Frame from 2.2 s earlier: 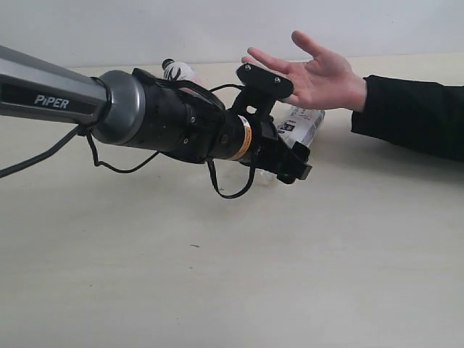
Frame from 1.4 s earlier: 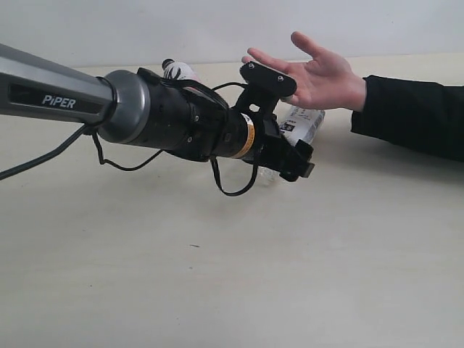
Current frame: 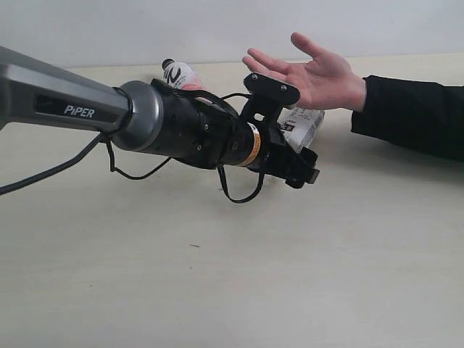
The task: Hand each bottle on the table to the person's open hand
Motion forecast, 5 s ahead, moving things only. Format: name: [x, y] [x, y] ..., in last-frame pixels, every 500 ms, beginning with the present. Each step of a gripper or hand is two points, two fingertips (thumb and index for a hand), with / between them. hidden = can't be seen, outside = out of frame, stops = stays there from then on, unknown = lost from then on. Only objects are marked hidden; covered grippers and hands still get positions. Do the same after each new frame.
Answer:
clear bottle with white label: [294, 138] [294, 138] [303, 141] [265, 141] [260, 103] [254, 65] [292, 58] [306, 85] [299, 92] [300, 91] [300, 88]
person's hand: [294, 35]/[249, 51] [294, 35]/[249, 51] [297, 28]/[252, 41] [330, 0]/[283, 0] [317, 14]/[273, 26] [305, 28]/[263, 51] [306, 32]/[255, 59] [318, 27]/[253, 65] [315, 33]/[254, 72] [310, 37]/[254, 74] [306, 38]/[258, 73]
robot's left gripper: [254, 129]/[301, 148] [253, 129]/[299, 147] [259, 132]/[293, 143] [226, 137]/[262, 145] [163, 111]/[206, 115] [162, 68]/[208, 53] [258, 58]/[310, 42] [267, 95]/[311, 81] [258, 97]/[300, 82] [261, 98]/[303, 84] [258, 100]/[314, 81]

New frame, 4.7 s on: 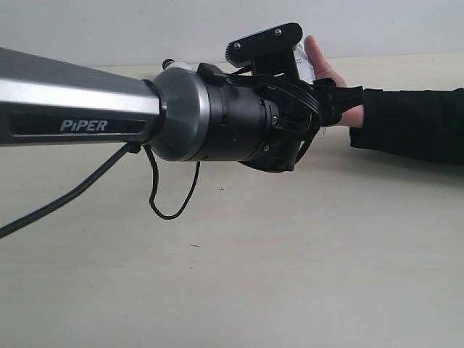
person's hand: [309, 38]/[254, 75] [304, 38]/[261, 72] outside outside outside outside [395, 0]/[341, 7] [298, 61]/[239, 94] stops
robot's left gripper: [262, 98]/[305, 83] [256, 91]/[316, 74] [213, 64]/[272, 61] [149, 98]/[150, 98] outside outside outside outside outside outside outside

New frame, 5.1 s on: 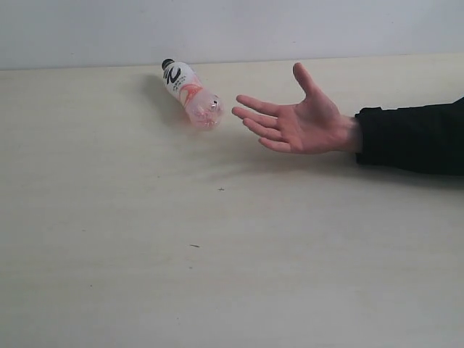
robot's right gripper: outside [344, 36]/[344, 36] [240, 69]/[240, 69] [217, 69]/[244, 61] [193, 65]/[231, 48] [185, 81]/[221, 62] [167, 80]/[205, 60] [181, 71]/[216, 56] [182, 104]/[219, 88] [184, 108]/[224, 92] [183, 108]/[221, 93]

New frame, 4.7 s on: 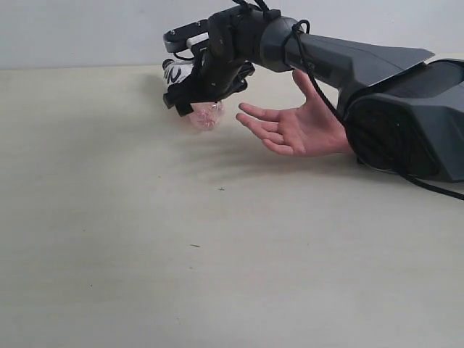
pink bottle with black cap: [193, 95] [196, 95] [197, 81] [197, 63] [237, 45] [308, 96] [306, 111] [293, 119] [293, 122] [291, 119] hidden
robot's right gripper: [184, 111]/[223, 95] [189, 107]/[219, 96] [194, 106]/[224, 93] [189, 74]/[222, 61] [217, 66]/[255, 51] [308, 113]/[351, 97] [294, 143]/[334, 128] [281, 136]/[319, 125] [280, 140]/[320, 128] [274, 134]/[327, 118] [336, 39]/[360, 31]

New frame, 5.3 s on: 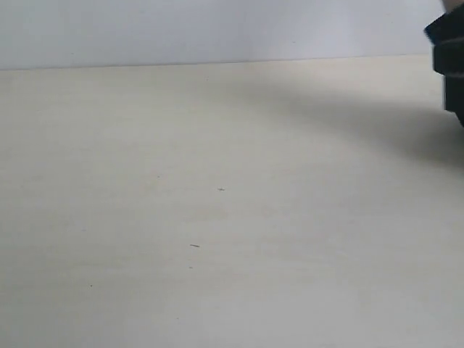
robot's right gripper: [436, 53]/[437, 52] outside outside outside outside stops

